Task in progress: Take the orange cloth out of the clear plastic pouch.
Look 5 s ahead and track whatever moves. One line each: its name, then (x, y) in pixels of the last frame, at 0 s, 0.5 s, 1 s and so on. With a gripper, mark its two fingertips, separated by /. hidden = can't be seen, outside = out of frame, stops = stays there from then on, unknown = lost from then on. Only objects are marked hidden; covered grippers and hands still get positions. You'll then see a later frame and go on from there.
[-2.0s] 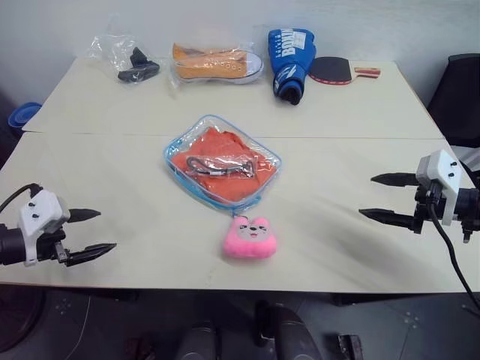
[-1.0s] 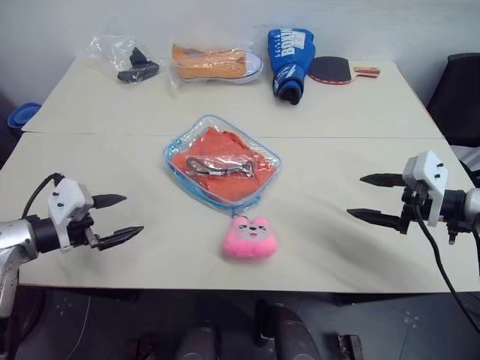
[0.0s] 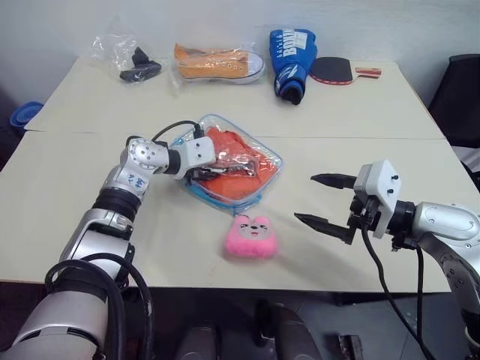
grey lanyard in plastic wrapper: (223, 167) (182, 142) (115, 157) (94, 178) (77, 194) (77, 194) stops
clear pouch with blue trim: (222, 164) (217, 164) (219, 163) (222, 163) (223, 163) (224, 172) (225, 182) (226, 190) (220, 185) stops
orange cloth: (223, 164) (218, 164) (220, 164) (222, 163) (224, 163) (225, 172) (225, 182) (227, 189) (222, 186) stops
pink plush charm: (250, 238) (245, 238) (247, 238) (249, 238) (251, 238) (256, 243) (260, 249) (264, 254) (263, 252) stops
left gripper: (218, 164)/(221, 174) (175, 143)/(178, 146) (129, 148)/(132, 160) (135, 150)/(138, 174) (161, 151)/(163, 182) (170, 169)/(171, 190) (178, 187)/(180, 199) (187, 200)/(189, 205) (175, 192)/(185, 212) (173, 191)/(188, 216) (215, 211)/(222, 238)
right gripper: (311, 178)/(294, 214) (298, 175)/(284, 214) (290, 181)/(280, 221) (291, 183)/(282, 223) (292, 185)/(283, 223) (294, 186)/(285, 225) (297, 186)/(287, 226) (299, 190)/(289, 229) (304, 208)/(294, 246) (311, 214)/(301, 252) (315, 213)/(304, 253)

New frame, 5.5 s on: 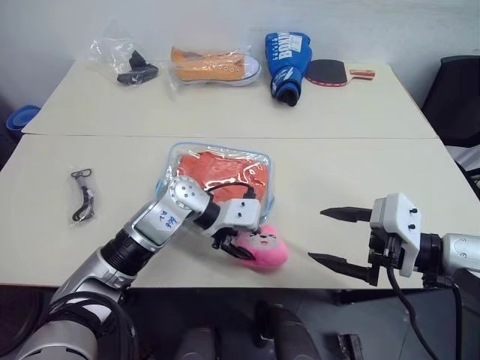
clear pouch with blue trim: (217, 184) (215, 181) (212, 177) (209, 177) (209, 175) (236, 179) (245, 189) (247, 192) stops
orange cloth: (218, 184) (217, 182) (215, 178) (212, 178) (211, 175) (238, 180) (247, 191) (249, 193) stops
pink plush charm: (261, 248) (246, 242) (229, 235) (232, 233) (231, 232) (172, 208) (147, 199) (162, 211) (161, 214) (157, 218) (161, 216)
left gripper: (257, 231)/(256, 259) (241, 229)/(241, 247) (222, 223)/(224, 238) (223, 222)/(227, 237) (223, 220)/(226, 235) (163, 199)/(168, 211) (137, 190)/(145, 202) (133, 187)/(149, 207) (158, 176)/(166, 206) (223, 188)/(216, 224) (222, 190)/(217, 215)
right gripper: (319, 212)/(307, 254) (293, 200)/(284, 238) (265, 186)/(259, 221) (251, 189)/(250, 217) (249, 201)/(250, 205) (281, 210)/(283, 214) (298, 216)/(300, 225) (300, 207)/(298, 234) (303, 197)/(294, 238) (298, 199)/(287, 240) (300, 201)/(287, 241)

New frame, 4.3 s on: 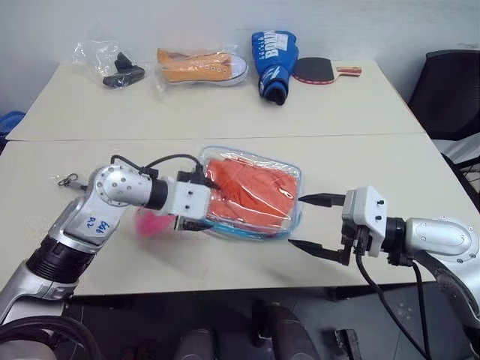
clear pouch with blue trim: (246, 193) (249, 193) (252, 190) (267, 188) (271, 188) (271, 188) (273, 187) (275, 187) (276, 187) (279, 188) (282, 189)
orange cloth: (247, 193) (251, 193) (253, 191) (265, 187) (270, 187) (270, 187) (271, 187) (277, 188) (287, 197) (343, 160) (400, 122)
pink plush charm: (156, 218) (159, 218) (165, 214) (175, 217) (187, 218) (185, 220) (187, 218) (191, 217) (201, 218) stops
left gripper: (222, 189)/(215, 226) (225, 186)/(217, 222) (217, 196)/(215, 203) (247, 192)/(247, 197) (257, 192)/(257, 197) (258, 193)/(259, 197) (261, 189)/(262, 193) (265, 185)/(265, 189) (261, 193)/(262, 196) (260, 195)/(260, 199) (258, 198)/(259, 202)
right gripper: (298, 199)/(288, 240) (299, 200)/(287, 241) (300, 202)/(287, 241) (287, 210)/(277, 238) (280, 196)/(265, 225) (283, 194)/(268, 219) (276, 193)/(265, 211) (275, 205)/(271, 209) (288, 209)/(286, 213) (354, 153)/(353, 157) (420, 96)/(420, 101)

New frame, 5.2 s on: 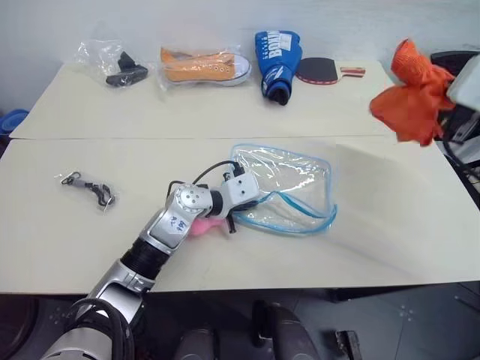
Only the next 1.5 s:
orange cloth: (417, 97) (409, 204) (408, 210) (406, 214)
left gripper: (258, 199)/(259, 202) (258, 199)/(259, 207) (234, 185)/(242, 209) (182, 164)/(197, 193)
right gripper: (434, 101)/(434, 106) (408, 220)/(402, 228) (428, 218)/(406, 241) (461, 228)/(436, 256)

